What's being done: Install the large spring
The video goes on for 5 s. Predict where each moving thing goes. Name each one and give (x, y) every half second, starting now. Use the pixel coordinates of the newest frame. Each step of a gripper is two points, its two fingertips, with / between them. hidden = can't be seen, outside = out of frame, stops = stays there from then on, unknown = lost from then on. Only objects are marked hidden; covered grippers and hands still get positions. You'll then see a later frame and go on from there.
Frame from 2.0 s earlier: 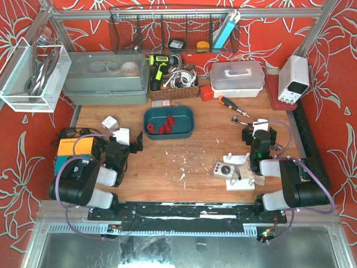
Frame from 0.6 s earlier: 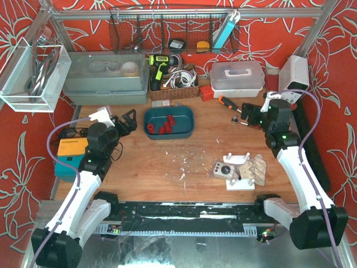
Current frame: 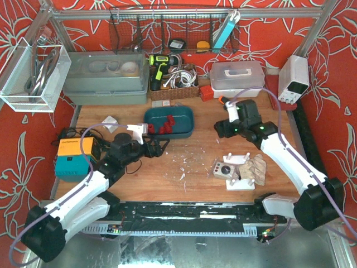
grey timer box with dial: (224, 170) (224, 170) (224, 170) (224, 170) (225, 168) (224, 167) (223, 151) (221, 122) stops
left gripper: (152, 136)/(170, 140) (159, 144)/(176, 150) (148, 146)/(169, 151) (146, 144)/(168, 149) (147, 144)/(168, 149) (147, 144)/(168, 149) (151, 145)/(170, 151) (162, 146)/(178, 156) stops
right gripper: (215, 126)/(230, 120) (211, 149)/(225, 150) (215, 169)/(228, 172) (215, 173)/(227, 175) (215, 172)/(226, 175) (215, 170)/(224, 172) (213, 153)/(222, 157) (212, 122)/(219, 129) (210, 119)/(217, 127) (216, 121)/(226, 130) (235, 131)/(246, 138)

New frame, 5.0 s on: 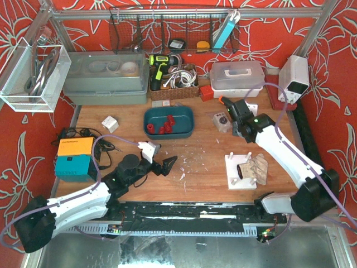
beige work glove: (253, 170) (253, 170) (253, 170) (253, 170) (253, 170) (253, 170) (262, 164) (283, 150) (273, 138) (263, 130) (260, 128)
left gripper: (161, 146)/(177, 156) (160, 146)/(177, 156) (160, 146)/(177, 156) (160, 146)/(177, 156) (160, 146)/(177, 156) (160, 146)/(177, 156) (160, 146)/(177, 156) (160, 146)/(177, 156) (160, 146)/(177, 156) (159, 146)/(176, 155) (153, 144)/(172, 151)
right gripper: (233, 129)/(244, 136) (250, 149)/(263, 157) (252, 159)/(266, 173) (251, 158)/(263, 172) (252, 159)/(259, 168) (255, 158)/(259, 164) (266, 149)/(269, 154) (278, 139)/(282, 144) (267, 126)/(272, 130) (255, 111)/(264, 116) (240, 104)/(246, 113)

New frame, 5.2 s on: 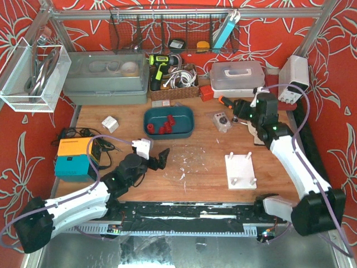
large red spring: (151, 128) hidden hidden hidden hidden hidden hidden hidden hidden (177, 125) (181, 126)
left gripper: (150, 143)/(170, 149) (148, 133)/(166, 138) (147, 123)/(162, 128) (146, 125)/(161, 131) (145, 126)/(159, 131) (146, 126)/(161, 131) (148, 127)/(157, 131) (148, 127)/(156, 130) (158, 121)/(164, 125) (174, 121)/(179, 125) (178, 122)/(183, 125)
right gripper: (233, 102)/(237, 114) (223, 120)/(227, 131) (213, 138)/(217, 150) (213, 136)/(218, 148) (213, 136)/(218, 148) (213, 136)/(218, 148) (213, 136)/(218, 148) (213, 136)/(218, 148) (212, 134)/(217, 147) (209, 127)/(215, 140) (209, 126)/(206, 136)

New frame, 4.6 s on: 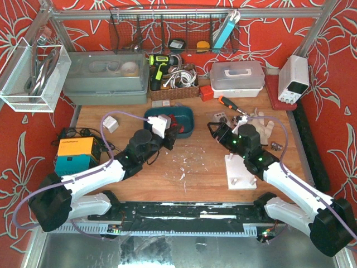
large red spring: (179, 128) (182, 125) (184, 129) (181, 129) (180, 127) (182, 125) (185, 128) (209, 131) hidden hidden hidden
left gripper: (176, 125)/(181, 128) (179, 121)/(184, 125) (182, 124)/(186, 128) (179, 124)/(184, 130) (178, 121)/(184, 129) (180, 120)/(185, 129) (182, 124)/(187, 132) (166, 124)/(184, 139) (165, 132)/(182, 144) (164, 137)/(182, 147) (165, 137)/(182, 147)
right gripper: (208, 124)/(215, 137) (210, 126)/(203, 136) (204, 127)/(192, 139) (198, 122)/(189, 128) (192, 118)/(187, 121) (186, 117)/(183, 122) (188, 122)/(186, 125) (210, 124)/(208, 127) (237, 139)/(232, 145) (252, 149)/(246, 156) (252, 150)/(245, 156)

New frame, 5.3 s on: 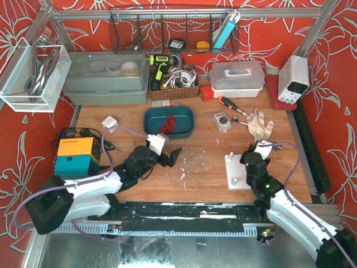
large red spring: (171, 119) (171, 119) (171, 119) (171, 119) (171, 119) hidden hidden hidden hidden hidden (175, 134)
red spring: (163, 130) (163, 130) (163, 130) (163, 130) hidden hidden hidden (155, 131) (155, 131) hidden (155, 131)
left gripper: (165, 137)/(182, 147) (165, 137)/(182, 147) (164, 137)/(181, 147) (162, 133)/(178, 142) (162, 118)/(174, 124) (166, 116)/(178, 122) (167, 117)/(179, 123) (168, 118)/(178, 124) (169, 118)/(176, 123) (169, 121)/(176, 125) (172, 133)/(179, 137)
right gripper: (252, 151)/(244, 156) (252, 152)/(244, 157) (257, 146)/(245, 150) (262, 132)/(243, 131) (240, 131)/(223, 130) (238, 134)/(222, 133) (238, 134)/(222, 133) (238, 134)/(222, 133) (239, 134)/(223, 133) (239, 136)/(224, 134) (226, 143)/(216, 141)

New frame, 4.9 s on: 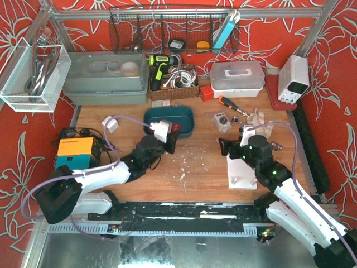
large red spring: (175, 128) (177, 153) (180, 159) (180, 161) (181, 161) (201, 153) hidden hidden hidden hidden hidden
left gripper: (171, 128)/(178, 132) (176, 149)/(182, 156) (179, 155)/(184, 162) (180, 156)/(184, 164) (179, 157)/(183, 165) (172, 145)/(186, 164) (170, 142)/(186, 160) stops
right gripper: (231, 142)/(219, 139) (208, 146)/(205, 148) (191, 150)/(189, 153) (182, 155)/(180, 159) (180, 157)/(180, 161) (198, 150)/(198, 154) (236, 158)/(234, 163) (245, 168)/(243, 172) (249, 172)/(246, 176) (248, 175)/(246, 179) (246, 175)/(243, 179)

